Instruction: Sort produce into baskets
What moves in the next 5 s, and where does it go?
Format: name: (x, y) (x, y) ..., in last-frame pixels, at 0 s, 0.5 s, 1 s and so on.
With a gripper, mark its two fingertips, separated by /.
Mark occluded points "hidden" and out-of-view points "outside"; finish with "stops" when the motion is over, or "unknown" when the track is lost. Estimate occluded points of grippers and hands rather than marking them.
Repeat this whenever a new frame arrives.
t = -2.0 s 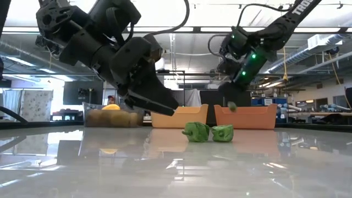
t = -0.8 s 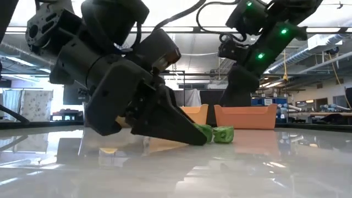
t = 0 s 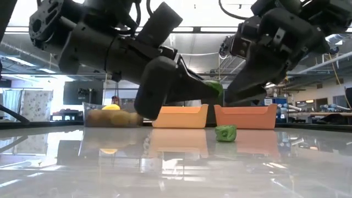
green leafy vegetable: (212, 90) (214, 76) (215, 71) (216, 77) (226, 100) (240, 93) hidden hidden hidden hidden hidden
robot's left gripper: (215, 91)/(217, 94) (218, 76)/(220, 80) (219, 73)/(221, 78) (215, 79)/(219, 85) (204, 105)/(205, 106) (207, 104)/(209, 104) (208, 105)/(209, 104) (208, 104)/(210, 104) (208, 104)/(210, 103) (223, 114)/(223, 112) (220, 122)/(223, 122)
robot's right gripper: (230, 90)/(227, 101) (222, 65)/(219, 82) (220, 63)/(217, 77) (219, 75)/(219, 76) (229, 95)/(230, 96) (245, 96)/(246, 95) (247, 104)/(252, 103) (263, 116)/(265, 115) (262, 105)/(265, 104) (238, 98)/(240, 99) (237, 95)/(239, 96)

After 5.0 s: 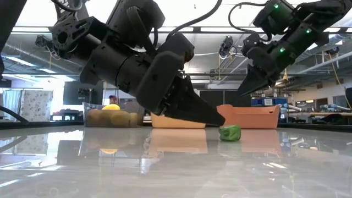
green leafy vegetable: (230, 133) (230, 133) (232, 134) (227, 93) (225, 67) (223, 63) (222, 72) (216, 120) (215, 129) (214, 129) hidden
robot's left gripper: (220, 122)/(223, 122) (224, 120)/(233, 116) (234, 142)/(242, 145) (231, 94)/(234, 96) (230, 67)/(234, 71) (228, 64)/(232, 69) (228, 65)/(232, 69) (224, 67)/(230, 71) (217, 107)/(223, 110) (189, 106)/(193, 107) (196, 91)/(202, 87)
robot's right gripper: (237, 95)/(239, 96) (235, 90)/(236, 92) (234, 87)/(236, 89) (234, 64)/(233, 73) (231, 60)/(231, 81) (238, 47)/(234, 73) (227, 54)/(227, 72) (227, 66)/(227, 71) (227, 102)/(229, 102) (215, 132)/(218, 132) (215, 112)/(216, 112)

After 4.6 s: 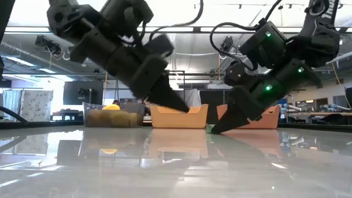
robot's left gripper: (185, 110)/(189, 111) (197, 89)/(203, 85) (191, 99)/(196, 98) (191, 99)/(196, 99) (192, 101)/(196, 100) (193, 101)/(197, 100) (201, 95)/(204, 93) (205, 89)/(208, 86) (212, 79)/(216, 75) (235, 93)/(246, 85) (250, 92)/(262, 84)
robot's right gripper: (214, 133)/(217, 133) (219, 103)/(220, 103) (243, 91)/(246, 90) (238, 91)/(246, 92) (247, 84)/(245, 92) (325, 96)/(313, 109) outside outside outside outside outside

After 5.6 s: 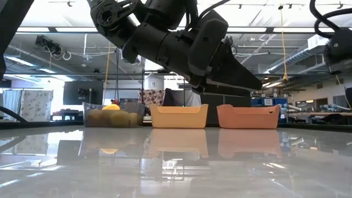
green leafy vegetable with stem: hidden (305, 130) (305, 130) (305, 130) (227, 130) (207, 130) (214, 126) (221, 104) (227, 95) (232, 91) (236, 89)
robot's left gripper: (248, 93)/(260, 87) (246, 97)/(258, 91) (239, 106)/(248, 106) (238, 105)/(248, 104) (237, 107)/(247, 106) (203, 130)/(210, 134) (215, 128)/(217, 129) (217, 105)/(220, 109) (227, 85)/(230, 90) (230, 86)/(236, 92) (218, 89)/(224, 96)
robot's right gripper: outside (318, 120)/(318, 120) (302, 99)/(302, 100) (325, 135)/(325, 135) (280, 113)/(280, 113) (288, 105)/(288, 105) (256, 97)/(256, 97) (236, 93)/(240, 102) (228, 84)/(231, 93) (231, 92)/(231, 92) (250, 94)/(250, 94)

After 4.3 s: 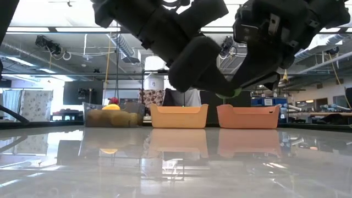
green leafy vegetable with stem: (230, 91) (234, 90) (239, 88) (242, 86) (242, 82) (250, 90) hidden hidden hidden hidden hidden
robot's left gripper: (229, 86)/(233, 91) (224, 93)/(231, 101) (205, 68)/(210, 71) (175, 82)/(179, 80) (157, 79)/(159, 75) (155, 77)/(161, 75) (155, 78)/(160, 76) (156, 77)/(161, 74) (160, 67)/(165, 64) (161, 65)/(166, 61) (161, 72)/(165, 66)
robot's right gripper: (230, 89)/(231, 90) (243, 100)/(244, 100) (245, 85)/(245, 85) (245, 87)/(246, 87) (242, 82)/(242, 82) (252, 90)/(253, 90) (248, 93)/(256, 90) (278, 104)/(282, 106) (348, 103)/(349, 109) outside (277, 105)/(277, 105)

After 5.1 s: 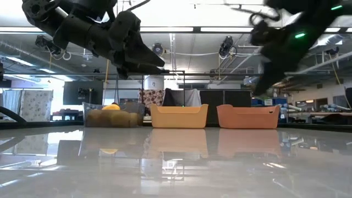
robot's left gripper: (162, 73)/(164, 65) (158, 77)/(160, 71) (158, 76)/(161, 69) (144, 39)/(144, 32) (116, 42)/(114, 37) (112, 51)/(110, 47) (108, 62)/(107, 58) (108, 62)/(107, 58) (107, 59)/(107, 59) (106, 51)/(106, 51) (94, 51)/(94, 51)
robot's right gripper: (258, 96)/(258, 95) (237, 91)/(239, 91) (232, 90)/(238, 90) (236, 31)/(236, 32) outside (280, 26)/(280, 26) (280, 38)/(280, 38) (280, 41)/(280, 41) (279, 49)/(279, 49) (280, 44)/(279, 46) (276, 42)/(275, 44)

